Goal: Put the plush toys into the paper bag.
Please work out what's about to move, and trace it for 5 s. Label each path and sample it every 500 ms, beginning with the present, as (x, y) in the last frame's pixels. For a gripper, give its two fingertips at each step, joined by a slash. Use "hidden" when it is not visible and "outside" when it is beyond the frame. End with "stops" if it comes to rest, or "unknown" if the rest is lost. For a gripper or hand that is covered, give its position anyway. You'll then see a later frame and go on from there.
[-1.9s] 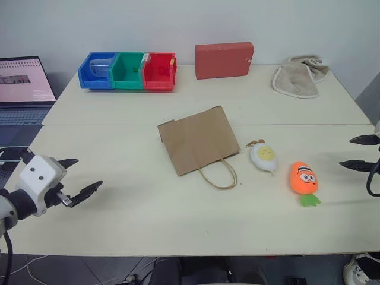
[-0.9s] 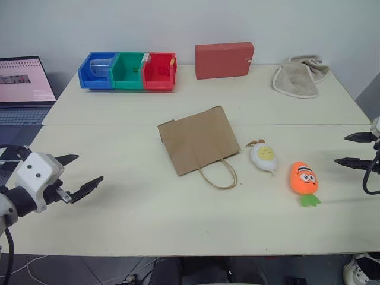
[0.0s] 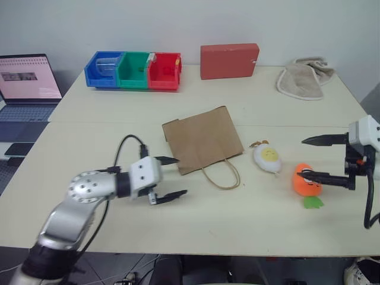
brown paper bag: (203, 141) (207, 140) (207, 140) (207, 139) (205, 136) (204, 134) (203, 132) (204, 135) (207, 136) stops
left gripper: (180, 160)/(188, 191) (218, 164)/(222, 190) (229, 179)/(230, 186) (232, 161)/(232, 163) (229, 134)/(229, 137) (224, 105)/(224, 108) (219, 76)/(219, 79) (221, 107)/(221, 109) (225, 121)/(225, 124) (227, 125)/(228, 128) (228, 123)/(228, 125)
right gripper: (301, 142)/(296, 173) (288, 168)/(280, 200) (285, 172)/(275, 203) (268, 174)/(259, 196) (244, 173)/(239, 184) (229, 165)/(225, 172) (214, 157)/(212, 159) (213, 154)/(209, 160) (241, 149)/(229, 173) (275, 156)/(266, 176) (280, 156)/(277, 165)

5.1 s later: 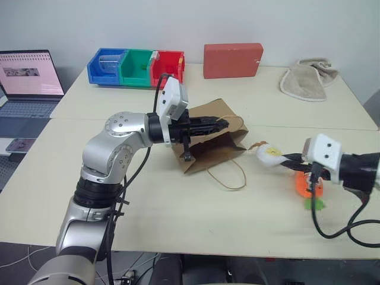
fried egg plush toy: (270, 156) hidden hidden (216, 144) (216, 144) (216, 144) (216, 144) (216, 144) (216, 144) hidden hidden
orange carrot plush toy: (310, 185) (311, 185) (312, 185) (310, 185) (310, 185) (310, 185) (311, 186) (275, 179) (228, 172) (206, 157) (202, 151)
left gripper: (229, 122)/(229, 125) (231, 124)/(231, 126) (233, 126)/(233, 129) (237, 129)/(237, 131) (239, 130)/(239, 132) (237, 131)/(237, 134) (236, 131)/(236, 134) (233, 129)/(233, 131) (235, 127)/(235, 129) (242, 135)/(242, 137) (241, 134)/(241, 137)
right gripper: (281, 156)/(279, 163) (246, 149)/(244, 155) (213, 137)/(210, 141) (224, 140)/(218, 152) (277, 155)/(265, 183) (344, 181)/(320, 194) (315, 185)/(299, 190) (281, 178)/(274, 185) (235, 170)/(230, 177) (211, 154)/(206, 159) (205, 156)/(200, 162)

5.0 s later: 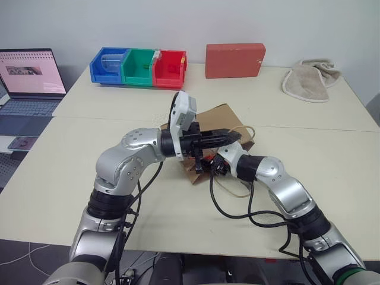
brown paper bag: (210, 142) (210, 141) (210, 140) (210, 139) (211, 139) (229, 133) (238, 143) (242, 142) (245, 141) stops
fried egg plush toy: hidden hidden hidden hidden hidden (235, 141) hidden (243, 138) (245, 138) (245, 138) hidden
orange carrot plush toy: (202, 151) (204, 153) (204, 153) (204, 153) (205, 153) (213, 140) (224, 142) (227, 141) (230, 141) stops
left gripper: (241, 134)/(241, 137) (235, 129)/(235, 131) (234, 127)/(234, 129) (232, 126)/(232, 128) (229, 124)/(229, 127) (229, 86)/(229, 88) (238, 89)/(239, 92) (218, 89)/(230, 106) (202, 115)/(214, 135) (207, 126)/(218, 145) (215, 128)/(229, 148)
right gripper: (205, 156)/(200, 162) (217, 148)/(202, 167) (246, 156)/(236, 183) (254, 162)/(246, 180) (249, 167)/(246, 172) (276, 137)/(274, 139) (280, 126)/(277, 129) (319, 102)/(307, 119) (303, 126)/(295, 158) (280, 138)/(275, 176) (277, 139)/(271, 176)

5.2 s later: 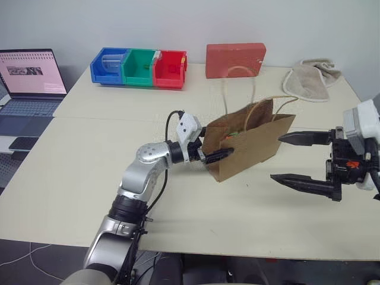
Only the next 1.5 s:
brown paper bag: (246, 141) (246, 146) (246, 153) (246, 159)
left gripper: (218, 128)/(234, 150) (225, 137)/(231, 143) (224, 141)/(225, 144) (222, 146)/(224, 149)
right gripper: (278, 139)/(270, 176) (278, 136)/(268, 174) (298, 139)/(285, 174) (311, 145)/(297, 180)

